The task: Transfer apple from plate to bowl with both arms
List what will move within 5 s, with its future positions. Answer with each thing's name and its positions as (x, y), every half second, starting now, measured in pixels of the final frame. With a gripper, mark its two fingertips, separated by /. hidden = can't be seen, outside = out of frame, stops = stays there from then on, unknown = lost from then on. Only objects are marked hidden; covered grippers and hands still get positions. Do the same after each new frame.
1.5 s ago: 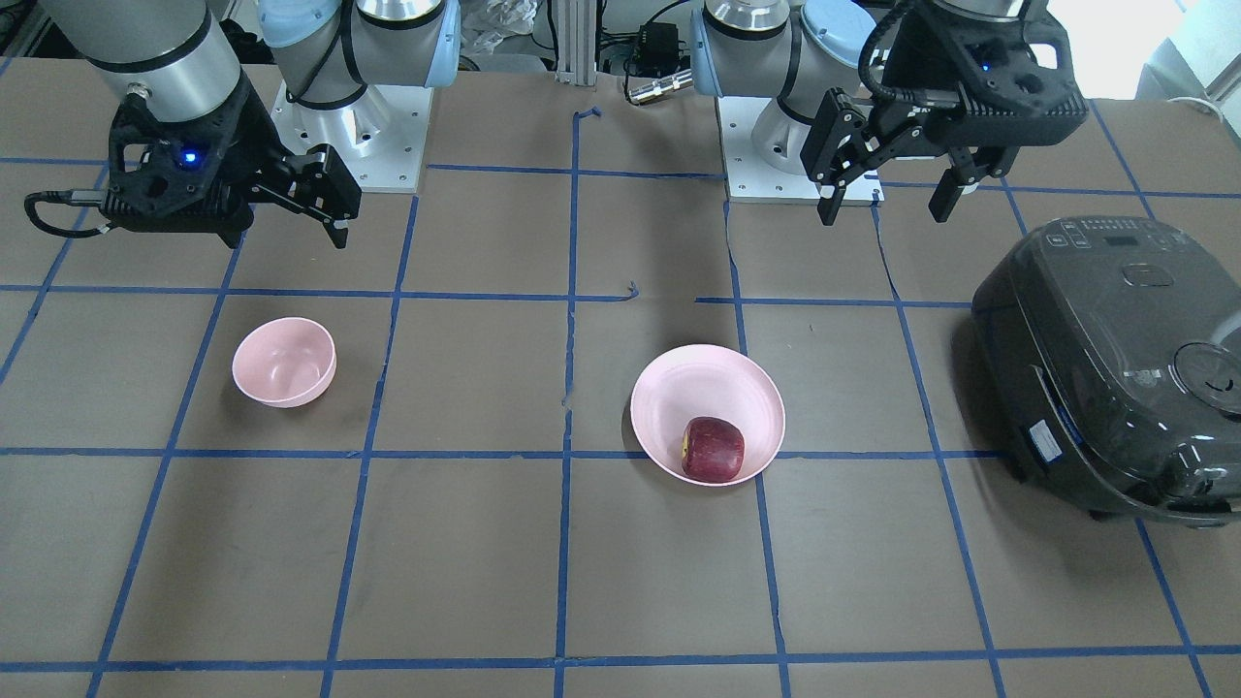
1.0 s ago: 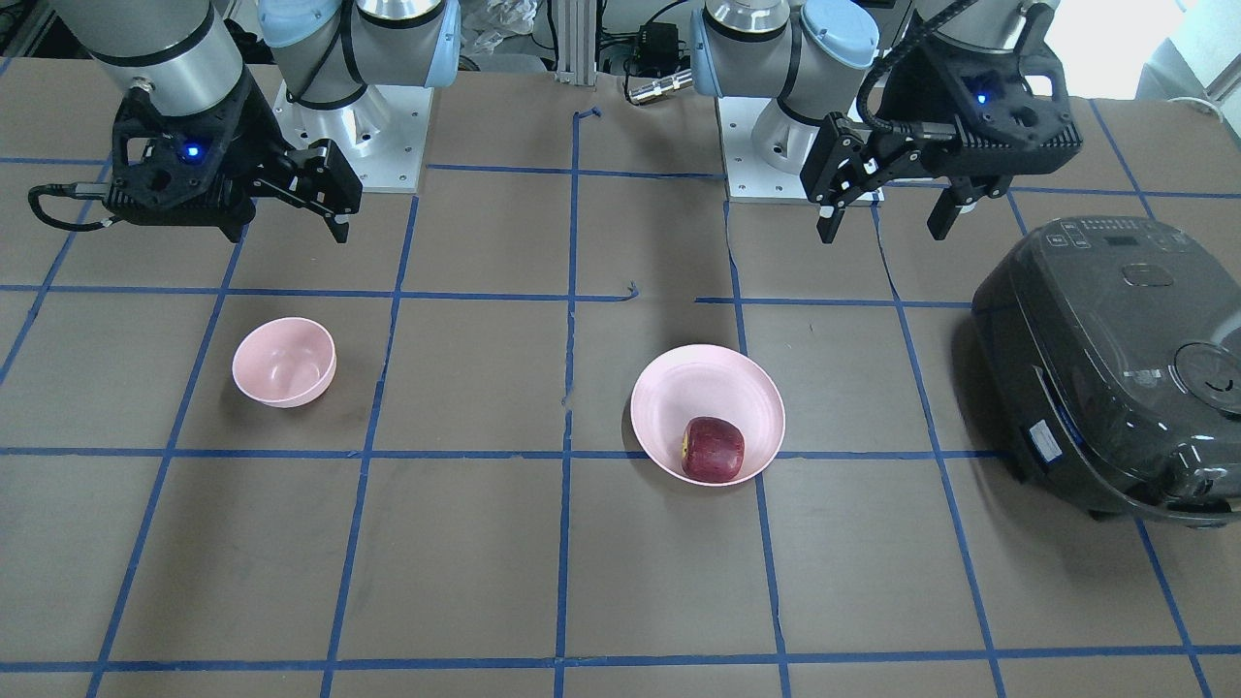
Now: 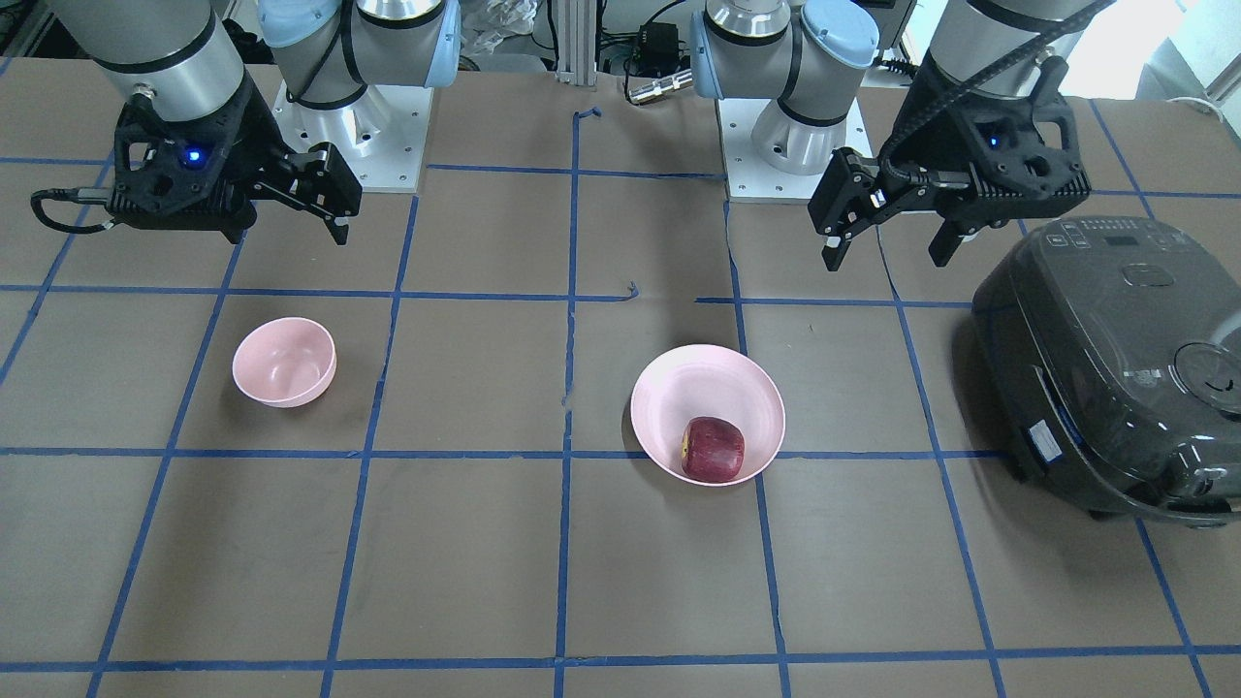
small pink bowl: (283, 363) (283, 363) (283, 363) (283, 363) (283, 363) (287, 363) (293, 363) (299, 363) (343, 357) (421, 347) (454, 346)
robot's left gripper: (931, 259)/(834, 264) (929, 289)/(830, 293) (914, 290)/(813, 291) (911, 290)/(811, 292) (911, 289)/(811, 291) (907, 300)/(808, 301) (860, 375)/(771, 377) (792, 431)/(714, 430) (760, 450)/(688, 447) (752, 451)/(682, 448) (744, 457)/(687, 455)
robot's right gripper: (340, 237)/(245, 236) (337, 238)/(241, 236) (318, 249)/(220, 253) (216, 284)/(123, 296) (257, 334)/(179, 346) (280, 367)/(210, 377) (287, 365)/(231, 373) (264, 368)/(258, 369) (312, 365)/(307, 365) (407, 353)/(403, 354) (422, 352)/(418, 352)

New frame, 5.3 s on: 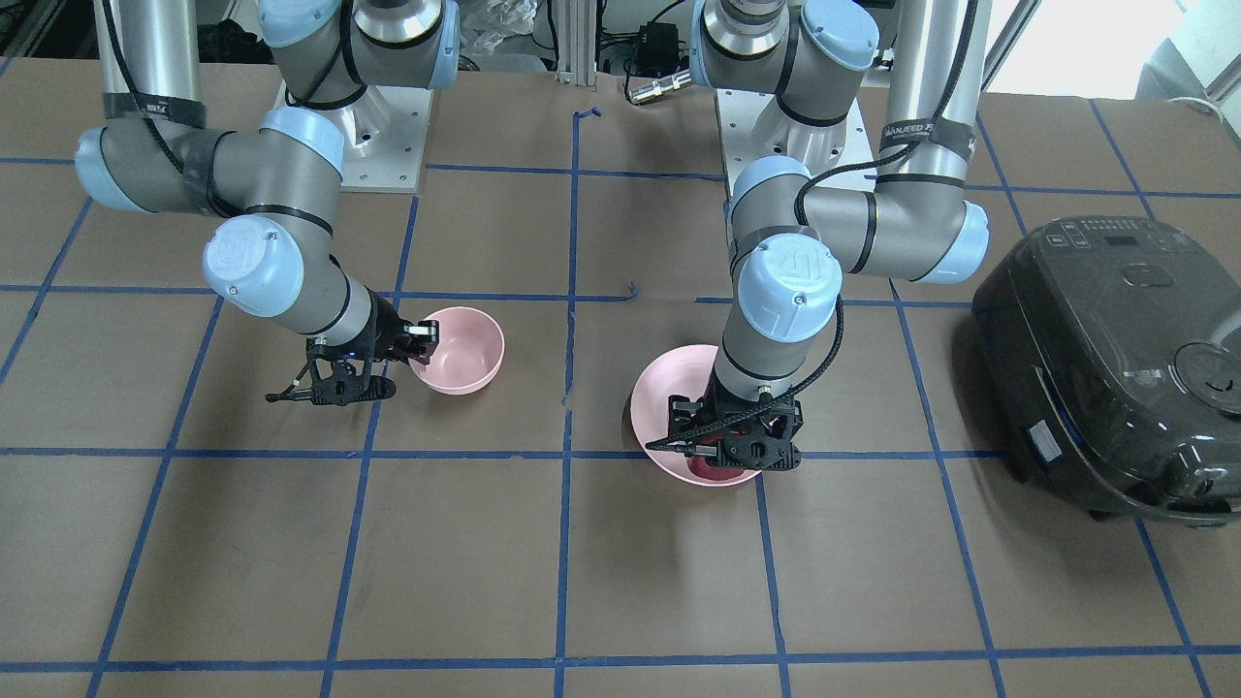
red apple: (712, 448) (645, 414) (579, 380) (513, 347) (486, 351) (468, 355) (462, 355) (458, 353) stops
robot's left gripper: (745, 454)/(689, 452) (697, 426)/(637, 428) (599, 378)/(539, 381) (542, 349)/(484, 351) (507, 354)/(450, 359) (497, 357)/(443, 363) (492, 355)/(438, 361) (482, 345)/(428, 350) (485, 348)/(431, 355) (487, 338)/(416, 344) (547, 310)/(469, 315)
robot's right gripper: (424, 356)/(416, 356) (421, 361)/(367, 362) (328, 374)/(245, 367) (221, 386)/(141, 366) (198, 387)/(120, 363) (195, 386)/(115, 362) (194, 386)/(114, 362) (193, 386)/(113, 362) (184, 383)/(100, 361) (174, 379)/(88, 357) (180, 365)/(93, 344)

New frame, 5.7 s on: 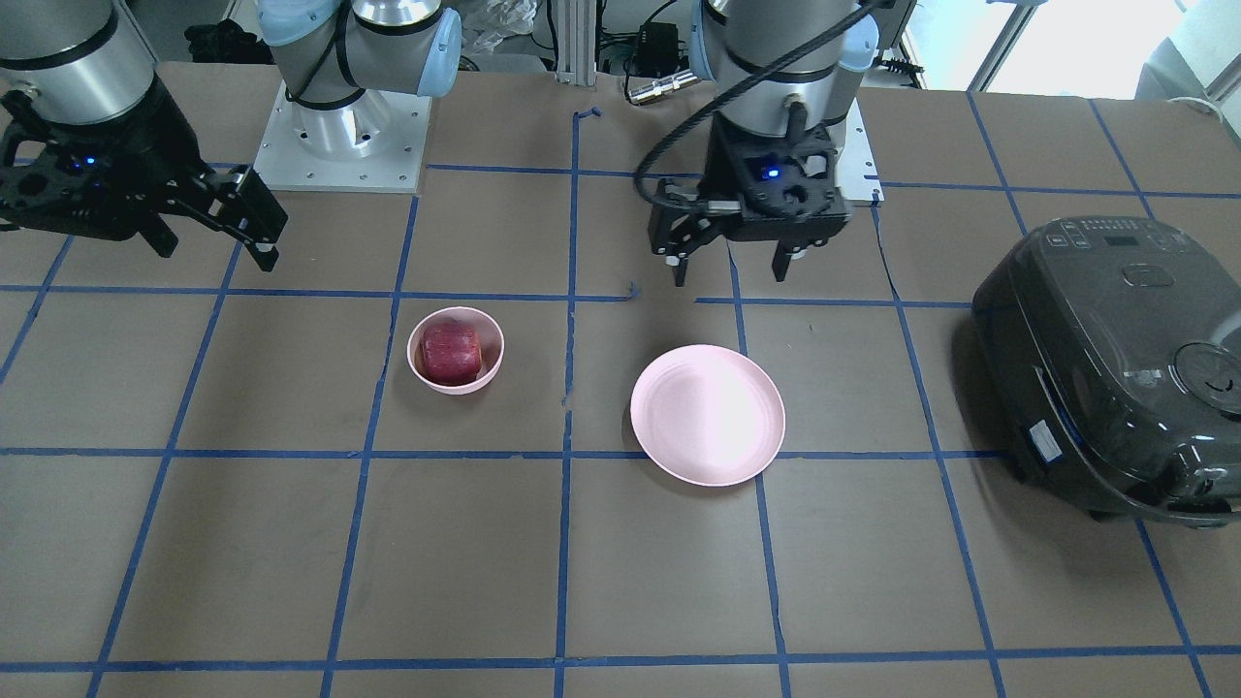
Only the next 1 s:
robot's left gripper: (772, 276)/(681, 282) (929, 268)/(838, 277) (950, 262)/(857, 269)
robot's right gripper: (270, 264)/(178, 251) (334, 242)/(242, 230) (339, 237)/(247, 225)

